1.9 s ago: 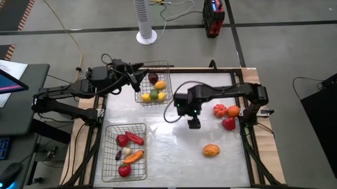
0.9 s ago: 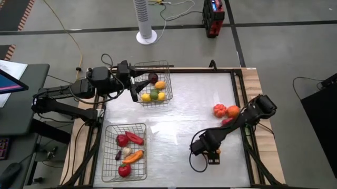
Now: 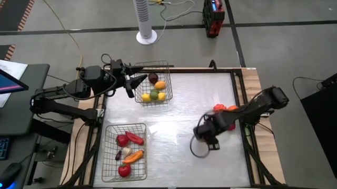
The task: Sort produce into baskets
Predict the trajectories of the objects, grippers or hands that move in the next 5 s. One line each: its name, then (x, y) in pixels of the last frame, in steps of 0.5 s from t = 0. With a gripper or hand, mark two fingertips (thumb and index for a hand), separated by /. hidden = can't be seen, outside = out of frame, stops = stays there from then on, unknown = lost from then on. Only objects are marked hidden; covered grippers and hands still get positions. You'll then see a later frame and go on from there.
orange-brown potato: hidden (158, 105) (142, 118) (135, 129) (134, 135) stops
red bell pepper: (229, 124) (229, 124) (229, 124) (229, 124) (229, 124) (229, 124) (229, 124) (229, 124) (218, 125) (182, 120) (158, 123)
robot's left gripper: (143, 68)/(147, 75) (144, 71)/(147, 79) (132, 69)/(133, 76) (129, 64)/(130, 71) (133, 69)/(134, 76) (135, 74)/(135, 82) (134, 70)/(135, 77) (133, 69)/(135, 76) (131, 68)/(133, 76) (128, 64)/(131, 71) (132, 65)/(134, 69)
robot's right gripper: (208, 139)/(207, 129) (169, 111)/(172, 102) (142, 125)/(141, 115) (141, 132)/(137, 121) (174, 117)/(174, 104) (206, 111)/(209, 101) (228, 125)/(231, 113) (230, 129)/(231, 117) (224, 130)/(224, 120) (180, 126)/(180, 115) (161, 127)/(160, 115)

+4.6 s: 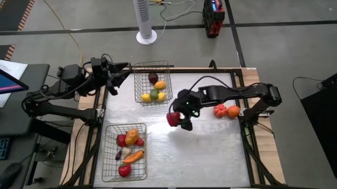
red bell pepper: (174, 119) (154, 124) (134, 129) (129, 150) (123, 156) stops
ribbed red-orange tomato: (220, 111) (220, 111) (220, 111) (220, 111) (220, 111) (220, 111) (220, 110) (209, 108) (161, 115) (136, 124) (139, 128)
robot's left gripper: (128, 64)/(131, 71) (132, 65)/(135, 70) (133, 69)/(134, 74) (133, 72)/(134, 79) (133, 72)/(134, 79) (132, 70)/(134, 76) (133, 71)/(134, 78) (126, 70)/(128, 76) (126, 64)/(129, 70) (128, 65)/(130, 71) (128, 65)/(130, 72)
robot's right gripper: (175, 124)/(175, 113) (156, 130)/(154, 118) (137, 134)/(135, 120) (165, 118)/(166, 105) (193, 112)/(194, 100) (221, 114)/(223, 102) (221, 114)/(222, 102) (208, 114)/(210, 102) (162, 123)/(162, 109) (136, 132)/(135, 118) (142, 134)/(141, 120)

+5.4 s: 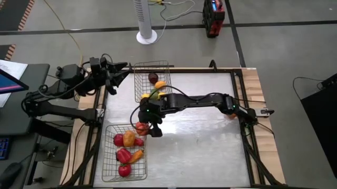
ribbed red-orange tomato: (142, 128) (141, 124) (138, 123) (139, 129) (139, 134) stops
round orange: (233, 111) (233, 111) (233, 111) (233, 111) (233, 111) (233, 111) (233, 111) (233, 111) (234, 110) (222, 108) (194, 102)
robot's left gripper: (127, 64)/(130, 70) (132, 94)/(132, 100) (126, 109)/(128, 114) (131, 122)/(135, 128) (126, 127)/(130, 132) (130, 116)/(133, 122) (128, 109)/(130, 115) (131, 103)/(134, 108) (131, 103)/(134, 108) (131, 105)/(134, 111) (130, 101)/(132, 107)
robot's right gripper: (146, 134)/(143, 120) (145, 131)/(140, 116) (141, 130)/(138, 114) (139, 135)/(135, 120) (145, 138)/(139, 123) (182, 128)/(179, 116) (205, 120)/(205, 108) (230, 118)/(229, 105) (234, 116)/(230, 104) (232, 114)/(229, 105) (202, 109)/(201, 99)

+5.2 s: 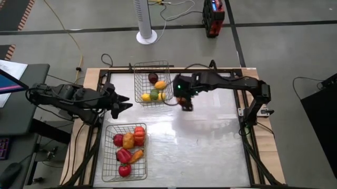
round orange: (183, 100) (163, 91) (159, 94) stops
robot's left gripper: (129, 99)/(132, 105) (124, 88)/(128, 94) (125, 92)/(127, 98) (123, 93)/(124, 97) (122, 93)/(123, 96) (122, 94)/(123, 97) (127, 101)/(128, 103) (129, 106)/(129, 107) (128, 103)/(128, 103) (127, 101)/(127, 101) (126, 99)/(126, 99)
robot's right gripper: (182, 103)/(182, 92) (156, 89)/(161, 78) (161, 81)/(168, 72) (171, 79)/(176, 73) (190, 77)/(193, 73) (199, 85)/(200, 81) (199, 96)/(198, 93) (201, 94)/(199, 92) (208, 94)/(205, 92) (209, 98)/(208, 97) (214, 100)/(213, 99)

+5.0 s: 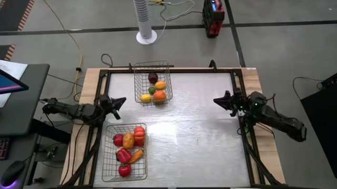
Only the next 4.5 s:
human hand: outside outside outside outside (1, 172)/(22, 157) (1, 171)/(19, 160) (1, 172)/(17, 161) (1, 173)/(15, 163) stops

